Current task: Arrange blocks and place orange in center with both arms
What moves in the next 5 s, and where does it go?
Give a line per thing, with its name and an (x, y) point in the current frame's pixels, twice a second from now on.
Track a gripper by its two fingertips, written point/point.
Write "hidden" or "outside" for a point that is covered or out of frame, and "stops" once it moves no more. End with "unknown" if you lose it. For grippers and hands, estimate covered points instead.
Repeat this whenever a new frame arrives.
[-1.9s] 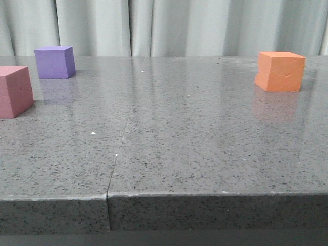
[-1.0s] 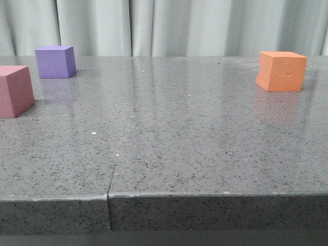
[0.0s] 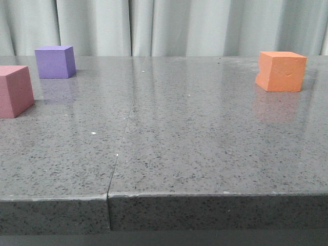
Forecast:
orange block: (281, 71) (281, 71) (281, 71) (281, 71) (280, 71) (278, 71) (263, 56) (225, 47) (192, 58) (172, 73) (163, 79)
right gripper: outside outside (276, 19)/(322, 20) (262, 50)/(311, 51) (261, 74)/(304, 74) (263, 78)/(301, 77) (248, 63)/(285, 61) (207, 52)/(245, 53) (172, 60)/(214, 64) (148, 71)/(195, 77) (148, 60)/(188, 65)

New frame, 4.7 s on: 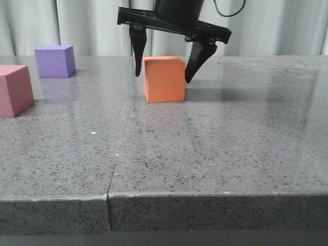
right gripper: (137, 76)/(188, 83) (156, 47)/(188, 51) (174, 18)/(188, 19) (212, 10)/(218, 10) (265, 15)/(271, 17) (325, 18)/(327, 20) outside outside outside outside outside

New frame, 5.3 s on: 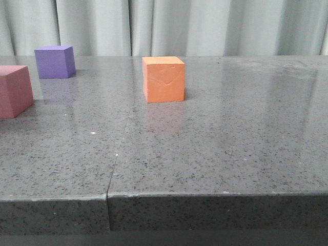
orange block: (163, 79) (163, 79) (163, 79) (163, 79) (163, 79) (163, 79) (163, 79) (151, 49) (99, 40) (50, 49) (28, 63)
left gripper: outside outside outside (164, 33)/(161, 27) (171, 68)/(165, 57) (171, 80)/(165, 67) (169, 81)/(163, 71) (161, 49)/(145, 45) (112, 38)/(85, 35) (65, 47)/(33, 43) (44, 63)/(11, 59)

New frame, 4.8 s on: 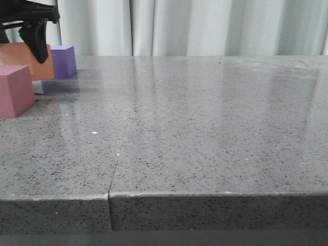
orange block: (28, 61) (30, 65) (30, 70) stops
left gripper: (43, 62)/(11, 57) (46, 64)/(9, 61) (53, 69)/(4, 66) (52, 55)/(1, 54) outside outside outside outside outside outside outside

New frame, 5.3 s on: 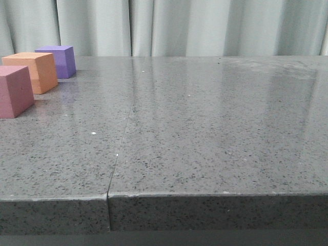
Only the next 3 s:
orange block: (31, 73) (31, 73) (31, 73) (30, 73) (24, 74) stops

